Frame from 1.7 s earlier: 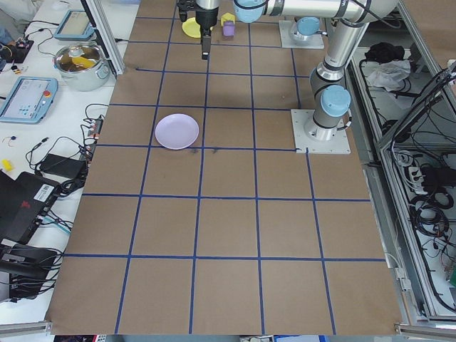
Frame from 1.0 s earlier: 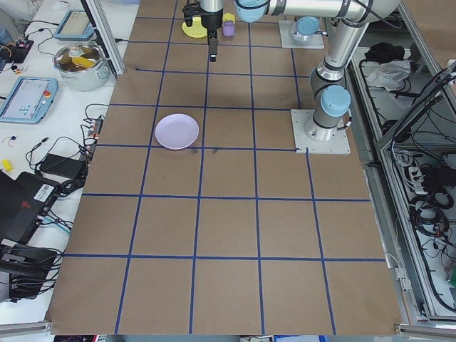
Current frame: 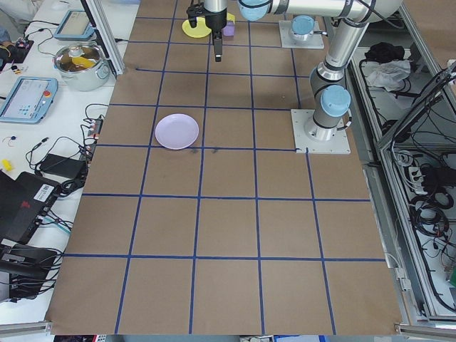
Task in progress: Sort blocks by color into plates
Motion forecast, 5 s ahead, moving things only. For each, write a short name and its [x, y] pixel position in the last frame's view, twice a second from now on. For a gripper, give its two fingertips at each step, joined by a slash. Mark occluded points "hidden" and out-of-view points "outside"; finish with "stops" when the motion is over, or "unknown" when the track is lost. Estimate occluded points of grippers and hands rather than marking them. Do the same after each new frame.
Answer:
yellow block: [228, 20] [228, 20] [228, 20] [228, 20] hidden hidden hidden [246, 19] stops
robot's left gripper: [218, 61]/[217, 48] [218, 64]/[217, 51] [219, 62]/[219, 49] [224, 56]/[224, 41] stops
robot's right gripper: [211, 8]/outside [213, 12]/[220, 3] [221, 17]/[227, 6] [222, 18]/[228, 7] [221, 20]/[227, 10] [225, 21]/[226, 18] [223, 21]/[223, 21] [216, 12]/[216, 12] [211, 8]/outside [223, 7]/outside [236, 15]/[236, 5]

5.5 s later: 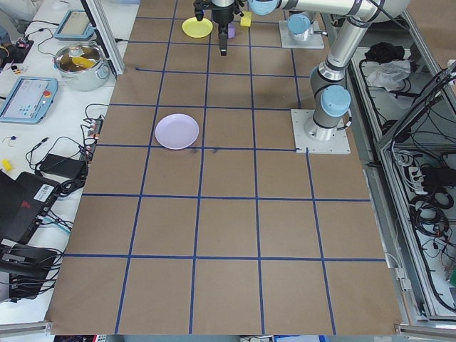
yellow block: [246, 19] [246, 19] [245, 18] [244, 17] [244, 16] hidden hidden hidden [195, 22] stops
robot's right gripper: [243, 16]/[244, 6] [245, 16]/[245, 7] [246, 19]/[246, 11] [248, 18]/[248, 18] [245, 13]/[245, 13] outside outside [198, 12]/[199, 10] [195, 19]/[198, 10] [199, 15]/[202, 7] [199, 4]/outside

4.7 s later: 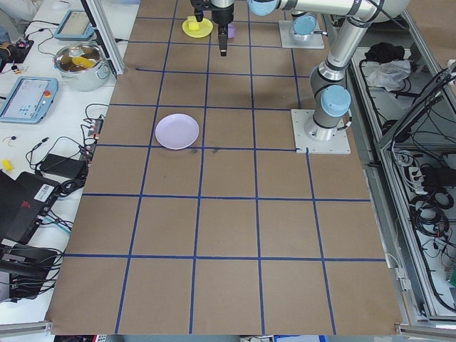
purple block: [229, 30] [229, 30] [229, 30] [229, 30] [229, 30] [229, 30] [229, 30] hidden hidden [211, 47] [216, 61]
robot's right gripper: [199, 11]/[202, 2] [198, 5]/outside [209, 21]/[207, 13] [220, 29]/[217, 21] [224, 30]/[220, 23] [228, 33]/[227, 32] [227, 31]/[227, 31] [219, 20]/[219, 20] [208, 28]/[208, 28] [212, 51]/[212, 51] [218, 71]/[218, 71]

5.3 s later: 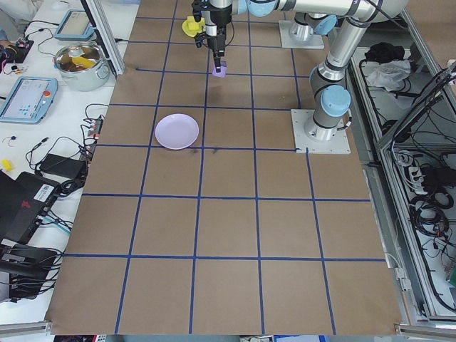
purple block: [219, 69] [217, 75] [215, 81] stops
robot's left gripper: [222, 56]/[222, 41] [221, 56]/[222, 42] [220, 56]/[221, 41] [211, 58]/[208, 42] [199, 58]/[195, 44] [199, 68]/[198, 54] [202, 78]/[201, 65] [207, 84]/[206, 71] [206, 83]/[204, 71] [208, 85]/[206, 72] [212, 88]/[210, 78]
robot's right gripper: [217, 76]/[216, 71] [215, 80]/[214, 72] [210, 71]/[209, 62] [199, 43]/[198, 33] [207, 16]/[206, 6] [223, 5]/outside [225, 1]/outside outside outside outside outside

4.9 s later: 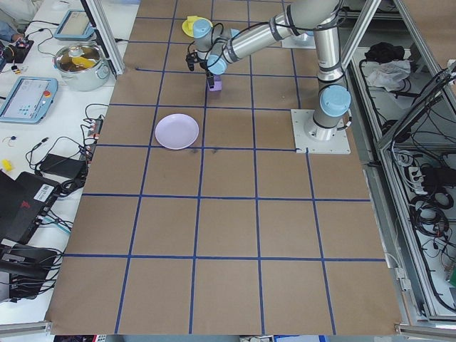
purple block: [214, 83] [214, 83] [213, 83] [212, 82] [199, 93] [186, 105] [177, 115] [177, 123] [177, 126] stops
robot's left gripper: [212, 87]/[209, 76] [213, 86]/[212, 83] [211, 85]/[211, 83] [208, 83]/[207, 82] [189, 89]/[189, 87] [174, 105]/[175, 102] [174, 118]/[175, 115] [172, 130]/[175, 117] [172, 131]/[174, 115] [177, 109]/[177, 93] [195, 60]/[193, 44]

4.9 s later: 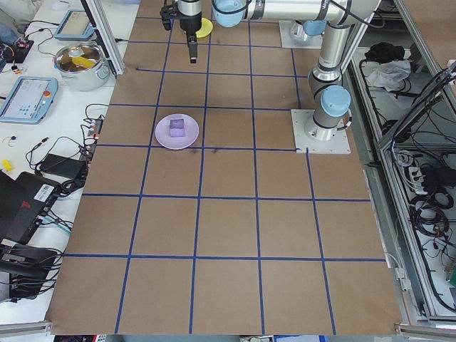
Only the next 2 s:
robot's left gripper: [192, 65]/[190, 50] [208, 51]/[206, 37] [205, 55]/[204, 40] stops

